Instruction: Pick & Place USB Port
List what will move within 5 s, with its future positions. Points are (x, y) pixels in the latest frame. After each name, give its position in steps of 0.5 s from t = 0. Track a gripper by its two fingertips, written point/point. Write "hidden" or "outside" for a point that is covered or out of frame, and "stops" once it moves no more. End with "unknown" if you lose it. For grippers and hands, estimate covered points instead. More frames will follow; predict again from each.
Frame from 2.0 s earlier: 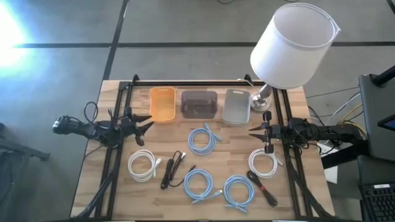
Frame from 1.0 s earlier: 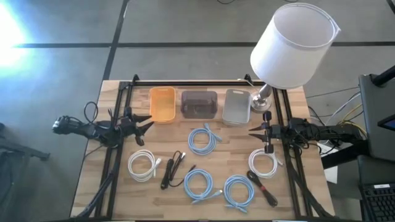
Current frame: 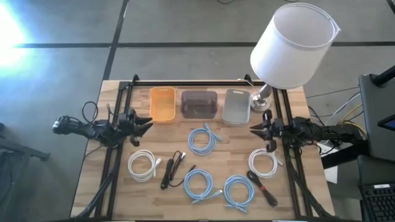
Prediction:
loose black USB cable: (179, 168) (179, 168) (179, 168) (179, 168) (179, 167) (179, 152) (172, 119) (166, 104) (164, 105) stops
robot's left gripper: (153, 121)/(154, 125) (161, 125)/(162, 129) (175, 144)/(176, 148) (179, 154)/(180, 158) (179, 157)/(180, 159) (181, 146)/(181, 146) (166, 110)/(166, 110) (158, 95)/(158, 95) (160, 104)/(160, 104) (157, 101)/(161, 104) (161, 93)/(167, 98)

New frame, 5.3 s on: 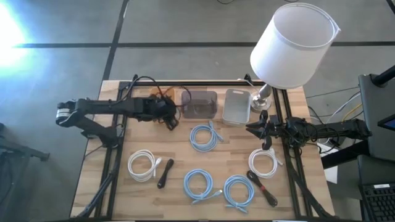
bundled black cable: (165, 174) (165, 174) (164, 172) (162, 171) (160, 169) (162, 147) (163, 124) (164, 106) (165, 107) stops
robot's left gripper: (169, 110)/(174, 115) (168, 151)/(172, 156) (167, 163)/(171, 168) (169, 164)/(173, 168) (172, 162)/(172, 163) (172, 130)/(173, 130) (158, 96)/(159, 96) (163, 97)/(164, 98) (165, 99)/(170, 101) (162, 91)/(169, 94) (159, 92)/(165, 95)
robot's right gripper: (246, 128)/(246, 126) (246, 129)/(246, 126) (246, 130)/(246, 126) (249, 129)/(248, 124) (238, 135)/(237, 130) (223, 138)/(223, 133) (217, 141)/(217, 136) (215, 144)/(216, 139) (224, 155)/(224, 150) (242, 173)/(243, 169) (257, 187)/(259, 183)

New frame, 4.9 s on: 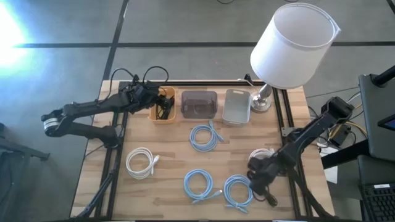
black cable with red tie: (262, 188) (262, 188) (262, 188) (260, 187) (257, 187) (256, 185) (250, 177) (232, 151) (218, 128) (209, 120) (209, 120)
robot's left gripper: (159, 91)/(165, 95) (161, 95)/(167, 99) (164, 99)/(169, 102) (164, 99)/(170, 103) (164, 99)/(170, 103) (164, 99)/(170, 103) (164, 99)/(170, 103) (164, 99)/(170, 103) (179, 105)/(182, 110) (196, 110)/(198, 115) (203, 112)/(204, 117)
robot's right gripper: (253, 186)/(256, 182) (260, 186)/(264, 183) (259, 186)/(262, 183) (256, 185)/(258, 181) (252, 183)/(254, 179) (252, 181)/(253, 178) (247, 175)/(247, 175) (226, 143)/(226, 143) (214, 115)/(214, 115) (210, 117)/(210, 117) (209, 116)/(209, 116)

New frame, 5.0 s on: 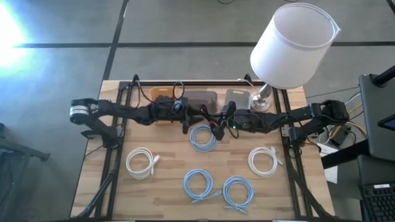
black cable with red tie: (209, 120) (209, 120) (206, 120) (198, 117) (171, 102) (158, 103) (164, 103) (165, 105) stops
robot's left gripper: (203, 112)/(204, 117) (205, 111)/(205, 115) (204, 113)/(205, 114) (195, 110)/(196, 110) (166, 90)/(167, 91) (156, 96)/(156, 96) (162, 98)/(162, 98) (159, 96)/(162, 98) (159, 96)/(163, 98) (175, 110)/(178, 115) (179, 117)/(180, 122)
robot's right gripper: (209, 116)/(209, 116) (209, 116)/(209, 116) (210, 119)/(210, 118) (210, 126)/(212, 123) (210, 126)/(212, 123) (210, 126)/(212, 123) (210, 126)/(212, 123) (211, 127)/(212, 123) (210, 135)/(211, 130) (209, 138)/(210, 133) (205, 149)/(206, 144)

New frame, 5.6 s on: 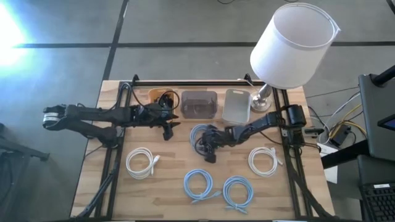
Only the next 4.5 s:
coiled blue cable: (204, 138) (208, 132) (205, 109) (201, 102) (199, 97) (200, 98) (200, 99) stops
robot's left gripper: (179, 116)/(180, 121) (179, 116)/(180, 121) (179, 116)/(180, 121) (178, 117)/(180, 122) (178, 117)/(180, 122) (178, 117)/(180, 122) (178, 117)/(180, 122) (178, 124)/(179, 129) (156, 146)/(156, 152) (142, 149)/(141, 154)
robot's right gripper: (201, 151)/(201, 147) (201, 145)/(201, 145) (199, 115)/(199, 115) (193, 110)/(193, 110) (191, 103)/(191, 103) (192, 105)/(193, 103) (193, 109)/(195, 105) (199, 115)/(201, 110) (202, 127)/(203, 122) (202, 127)/(203, 122)

